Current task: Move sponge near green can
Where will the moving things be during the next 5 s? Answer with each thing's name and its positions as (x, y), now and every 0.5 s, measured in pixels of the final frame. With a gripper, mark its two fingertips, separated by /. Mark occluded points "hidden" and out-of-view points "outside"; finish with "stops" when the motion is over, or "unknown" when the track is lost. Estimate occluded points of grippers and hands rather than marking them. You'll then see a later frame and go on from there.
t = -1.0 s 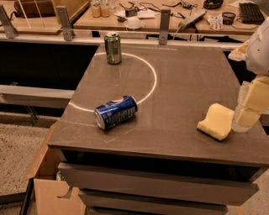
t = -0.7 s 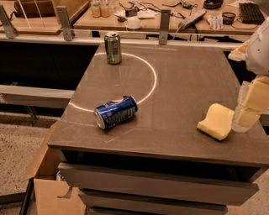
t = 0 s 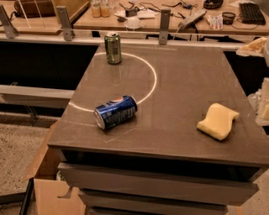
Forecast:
yellow sponge: (218, 122) (218, 122) (218, 122) (218, 122) (218, 122) (218, 122) (218, 122) (216, 121) (213, 121) (215, 116) (223, 110)
robot gripper: (237, 52)/(260, 123) (227, 60)/(267, 126) (219, 66)/(267, 126) (216, 67)/(267, 126) (209, 69)/(267, 126) (199, 76)/(258, 126) (196, 84)/(245, 125) (198, 93)/(230, 119) (206, 101)/(215, 107) (214, 98)/(220, 103) (224, 92)/(229, 96)

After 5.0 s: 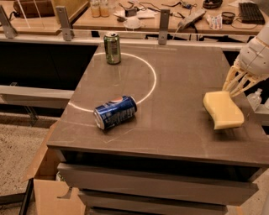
yellow sponge: (223, 110) (222, 104) (216, 98) (210, 91) (195, 81) (177, 68) (158, 55) (146, 54) (133, 53) (133, 58) (134, 63)
robot gripper: (224, 92)/(229, 96) (225, 87)/(231, 92) (225, 85)/(229, 89) (223, 83)/(225, 87) (210, 76)/(211, 79) (191, 66)/(193, 69) (172, 56)/(174, 58) (159, 55)/(161, 57) (146, 54)/(148, 56) (145, 58)/(147, 62) (145, 63)/(147, 67)

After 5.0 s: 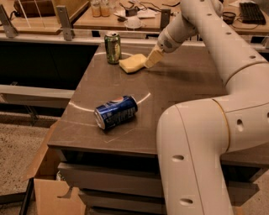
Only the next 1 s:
robot gripper: (145, 63)/(147, 67) (158, 62)/(159, 67) (186, 57)/(188, 61)

